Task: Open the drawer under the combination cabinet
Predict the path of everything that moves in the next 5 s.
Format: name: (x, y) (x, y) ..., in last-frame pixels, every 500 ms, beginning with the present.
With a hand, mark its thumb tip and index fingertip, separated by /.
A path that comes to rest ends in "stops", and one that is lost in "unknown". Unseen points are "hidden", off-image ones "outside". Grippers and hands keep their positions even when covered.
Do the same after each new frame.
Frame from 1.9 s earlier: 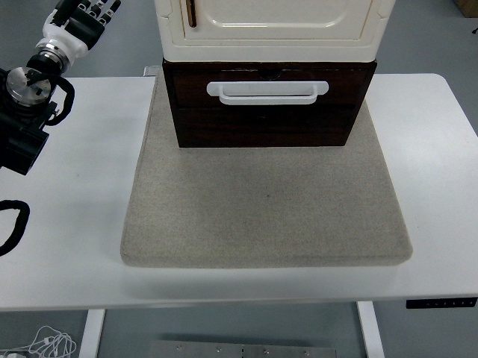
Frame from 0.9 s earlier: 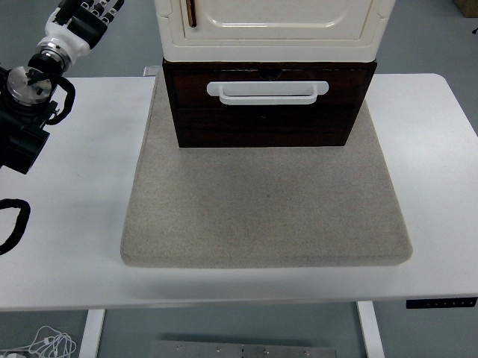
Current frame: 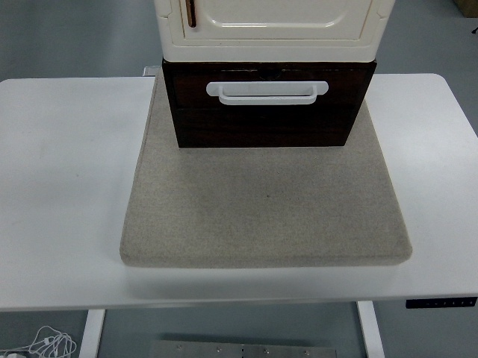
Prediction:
black and white robot hand: outside outside outside outside (268, 65)/(296, 8) (243, 105)/(281, 48) (231, 130)/(273, 75) (244, 134)/(278, 80) (255, 139)/(285, 83) (259, 141)/(286, 85) (259, 141)/(285, 86)

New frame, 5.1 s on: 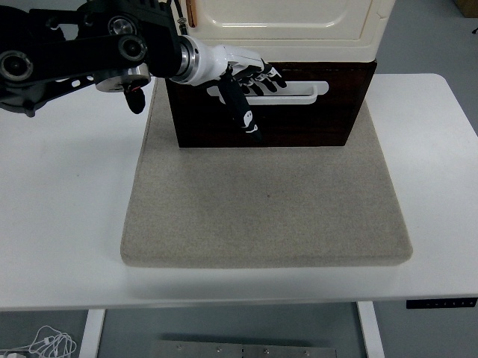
dark wooden drawer with white handle: (270, 85) (270, 85) (270, 86) (270, 88) (271, 92) (271, 95) (272, 102) (273, 106) stops
black and white robot hand: (259, 140)/(285, 86) (259, 139)/(285, 86) (262, 145)/(289, 93) (263, 150)/(292, 98) (262, 155)/(296, 105) (260, 159)/(299, 109) (257, 169)/(300, 122) (259, 173)/(306, 126) (276, 161)/(327, 111) (285, 139)/(334, 86) outside

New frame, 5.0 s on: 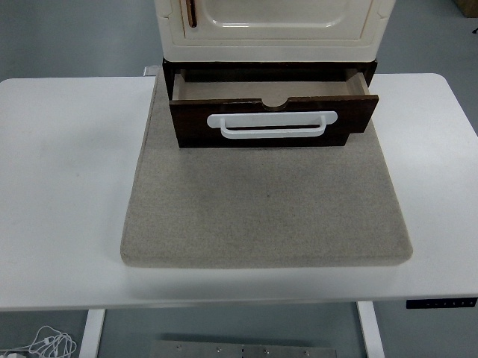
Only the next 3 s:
robot's left hand: outside outside outside outside outside (110, 6) (126, 4)

